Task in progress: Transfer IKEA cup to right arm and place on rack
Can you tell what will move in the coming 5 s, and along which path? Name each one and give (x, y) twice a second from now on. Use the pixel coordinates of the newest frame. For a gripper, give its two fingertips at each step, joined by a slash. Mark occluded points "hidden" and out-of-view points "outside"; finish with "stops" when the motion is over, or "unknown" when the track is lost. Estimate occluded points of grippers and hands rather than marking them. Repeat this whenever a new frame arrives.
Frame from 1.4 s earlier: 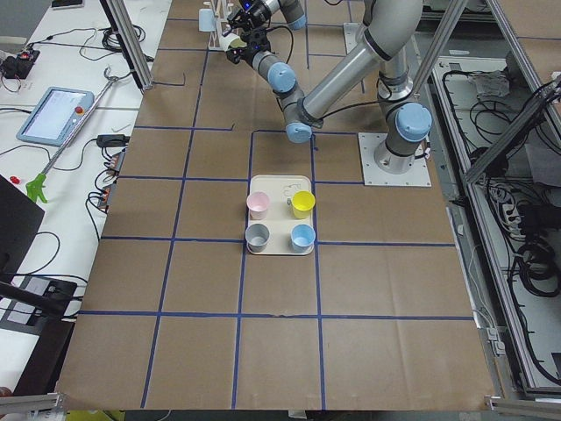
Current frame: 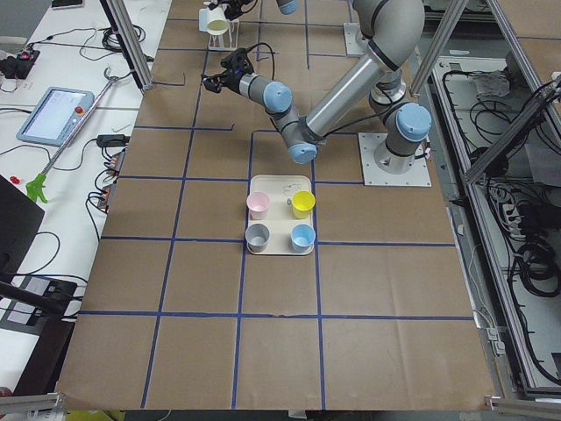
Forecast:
robot's left gripper: (204, 75)/(223, 62) (189, 105)/(200, 87) (205, 105)/(211, 88) (246, 90)/(247, 72) (264, 78)/(264, 60) (257, 75)/(257, 57) stops
robot's right gripper: (210, 11)/(217, 22) outside outside outside outside outside outside outside outside outside outside

